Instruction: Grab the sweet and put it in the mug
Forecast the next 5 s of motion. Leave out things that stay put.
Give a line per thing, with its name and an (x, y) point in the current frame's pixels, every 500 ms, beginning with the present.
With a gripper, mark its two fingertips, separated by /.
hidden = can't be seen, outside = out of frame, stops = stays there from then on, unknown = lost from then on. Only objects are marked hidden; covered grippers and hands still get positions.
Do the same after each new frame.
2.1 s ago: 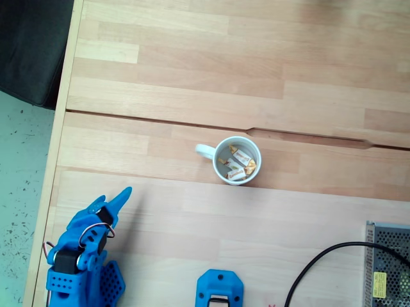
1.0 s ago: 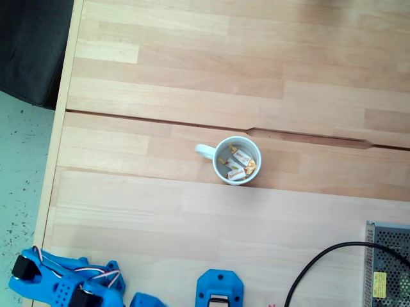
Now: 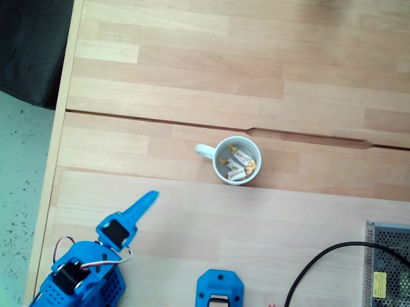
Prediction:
white and gold wrapped sweet: hidden hidden hidden hidden hidden hidden (177, 209) (138, 188) stops
gripper: (155, 191)/(151, 185) (119, 167)/(108, 154) (113, 169)/(102, 155) (114, 176)/(103, 162) (114, 176)/(103, 162) (114, 176)/(103, 162) (114, 176)/(103, 162) (114, 176)/(103, 162) (102, 168)/(88, 156) (89, 170)/(72, 162) (94, 175)/(81, 159)

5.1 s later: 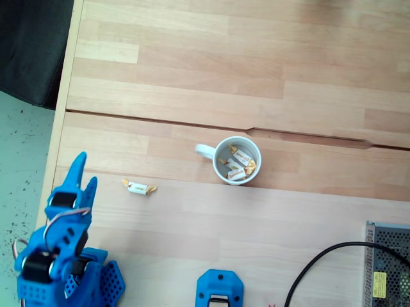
gripper: (97, 174)/(86, 156) (128, 195)/(127, 174) (133, 211)/(136, 189) (138, 204)/(141, 183) (142, 202)/(146, 181) (131, 199)/(131, 178) (130, 203)/(130, 182) (138, 202)/(141, 182) (140, 199)/(142, 179) (141, 199)/(141, 192) (141, 199)/(141, 194)

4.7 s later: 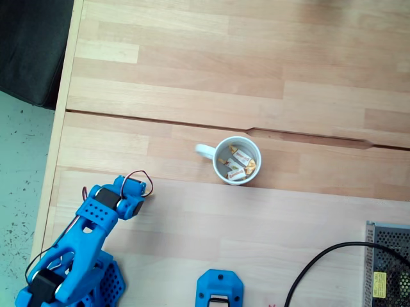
white and gold wrapped sweet: (135, 191) hidden (150, 150) (177, 167) (202, 179) (220, 177) (233, 170) (240, 166) (240, 164) (238, 163) (235, 162)
gripper: (141, 199)/(141, 193) (142, 196)/(142, 191) (157, 156)/(156, 151) (180, 167)/(181, 162) (208, 196)/(210, 191) (225, 187)/(227, 182) (239, 179)/(241, 175) (244, 175)/(246, 171) (246, 174)/(248, 170) (241, 167)/(243, 163) (237, 160)/(242, 145)

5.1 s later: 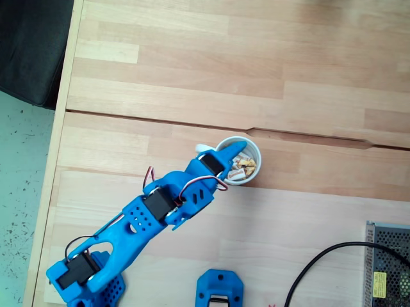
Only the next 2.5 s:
gripper: (237, 160)/(242, 145) (231, 155)/(231, 155) (185, 120)/(185, 120) (140, 145)/(140, 145) (132, 184)/(132, 184) (133, 196)/(133, 196)

